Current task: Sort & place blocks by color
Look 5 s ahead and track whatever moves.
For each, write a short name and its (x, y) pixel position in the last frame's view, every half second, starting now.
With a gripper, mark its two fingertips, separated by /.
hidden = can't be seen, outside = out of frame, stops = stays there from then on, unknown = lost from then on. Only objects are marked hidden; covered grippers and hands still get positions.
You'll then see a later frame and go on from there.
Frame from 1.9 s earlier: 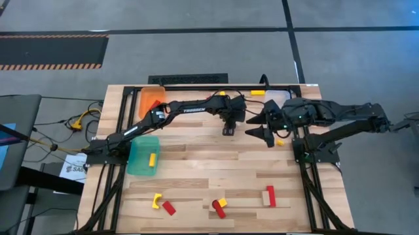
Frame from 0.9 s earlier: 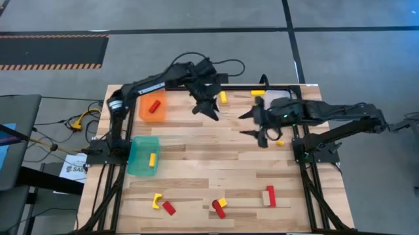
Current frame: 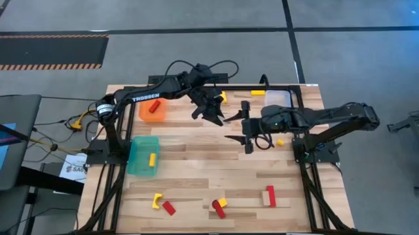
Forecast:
natural wooden block: (223, 121) (224, 129) (234, 127) (240, 127) hidden (273, 111) (273, 113) hidden (272, 112) stops
robot's left gripper: (224, 123)/(222, 125) (225, 132)/(222, 133) (229, 124)/(226, 128) (210, 97)/(212, 102) (203, 102)/(205, 110) (176, 106)/(179, 114) (176, 120)/(178, 128) (174, 141)/(172, 151) (178, 158)/(176, 167) (172, 168)/(172, 178) (158, 175)/(154, 187)
robot's right gripper: (224, 136)/(223, 120) (220, 133)/(220, 122) (224, 131)/(224, 127) (258, 114)/(258, 114) (274, 101)/(274, 101) (277, 101)/(278, 101) (278, 106)/(283, 102) (265, 117)/(274, 112) (245, 161)/(248, 151) (237, 199)/(235, 188) (223, 208)/(220, 196)

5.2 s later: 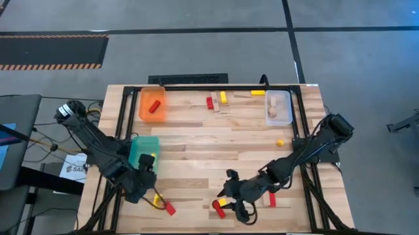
robot's left gripper: (153, 175)/(149, 186) (146, 170)/(142, 181) (151, 164)/(148, 174) (158, 163)/(155, 174) (162, 159)/(158, 170) (165, 157)/(162, 168) (165, 159)/(161, 170) (168, 152)/(165, 163) (169, 148)/(167, 160) stops
robot's right gripper: (220, 208)/(218, 197) (210, 215)/(213, 207) (220, 220)/(225, 216) (220, 220)/(225, 216) (217, 222)/(225, 216) (216, 218)/(222, 215) (221, 215)/(228, 212) (217, 218)/(223, 214) (219, 221)/(227, 217) (219, 216)/(226, 212) (221, 212)/(227, 209)

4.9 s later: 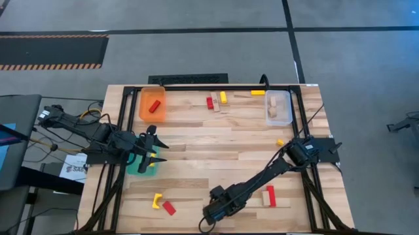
red cylinder block: hidden hidden hidden (209, 168) (202, 137) (203, 123) (204, 109) (203, 104) (201, 105) (183, 101) (158, 102)
robot's left gripper: (169, 149)/(167, 160) (169, 149)/(167, 160) (168, 147)/(167, 158) (169, 129)/(171, 140) (177, 115)/(178, 123) (189, 96)/(191, 101) (199, 98)/(201, 102) (202, 96)/(203, 101) (203, 100)/(203, 100) (190, 89)/(190, 89) (157, 98)/(158, 99)
robot's right gripper: (219, 214)/(226, 211) (222, 209)/(226, 206) (221, 206)/(223, 205) (209, 172)/(210, 171) (203, 140)/(204, 139) (205, 115)/(205, 115) (206, 109)/(206, 108) (203, 108)/(203, 107) (201, 110)/(201, 108) (203, 106)/(203, 103) (202, 106)/(203, 104)

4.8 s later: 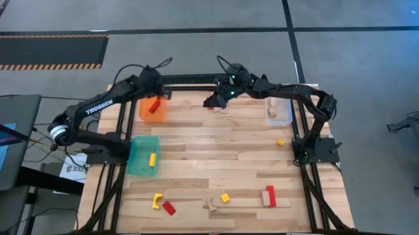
red cylinder block: (159, 98) (156, 108) stops
robot's left gripper: (160, 88)/(161, 88) (155, 104)/(158, 105) (161, 96)/(167, 100) (192, 96)/(193, 103) (200, 105)/(199, 112) (200, 105)/(200, 112) (200, 104)/(200, 111) (200, 103)/(201, 110) (199, 107)/(200, 113) (187, 127)/(188, 133) (186, 126)/(187, 133)
robot's right gripper: (203, 106)/(203, 103) (202, 108)/(203, 105) (210, 123)/(211, 121) (240, 151)/(245, 148) (253, 184)/(264, 179) (260, 197)/(273, 193) (258, 198)/(270, 196) (263, 196)/(269, 195) (250, 178)/(254, 177) (242, 133)/(246, 131) (264, 101)/(268, 101)

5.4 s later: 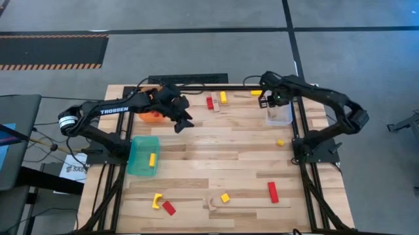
small yellow wedge block: (280, 142) (280, 142) (280, 142) (280, 142) hidden hidden hidden hidden hidden (205, 135) (168, 137)
robot's left gripper: (192, 119)/(194, 126) (205, 108)/(206, 113) (204, 91)/(205, 97) (196, 88)/(200, 95) (193, 94)/(197, 101) (192, 95)/(196, 102) (192, 95)/(196, 102) (193, 95)/(197, 101) (195, 103)/(198, 107) (174, 91)/(179, 95) (164, 97)/(170, 103)
robot's right gripper: (273, 104)/(279, 103) (273, 107)/(283, 104) (268, 133)/(278, 130) (278, 146)/(287, 143) (281, 144)/(288, 138) (280, 144)/(285, 139) (279, 145)/(283, 140) (279, 143)/(280, 143) (256, 142)/(256, 142) (208, 131)/(208, 131) (169, 136)/(169, 136)

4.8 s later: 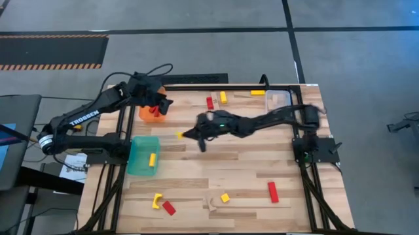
small yellow wedge block: (180, 135) (151, 141) (151, 148) (149, 150) (147, 150) hidden hidden hidden (146, 149) stops
robot's left gripper: (166, 97)/(172, 101) (162, 94)/(168, 100) (162, 96)/(168, 101) (163, 96)/(168, 102) (167, 98)/(171, 103) (176, 118)/(178, 126) (180, 151)/(177, 160) (181, 177)/(178, 187) (171, 193)/(169, 204) (162, 189)/(161, 200) (162, 187)/(161, 197)
robot's right gripper: (183, 135)/(183, 135) (154, 140)/(154, 140) (148, 143)/(148, 142) (152, 142)/(152, 139) (201, 136)/(201, 133) (227, 137)/(227, 133) (245, 150)/(245, 146) (251, 159)/(251, 155) (250, 158)/(249, 154) (244, 158)/(244, 154) (244, 156)/(244, 152)

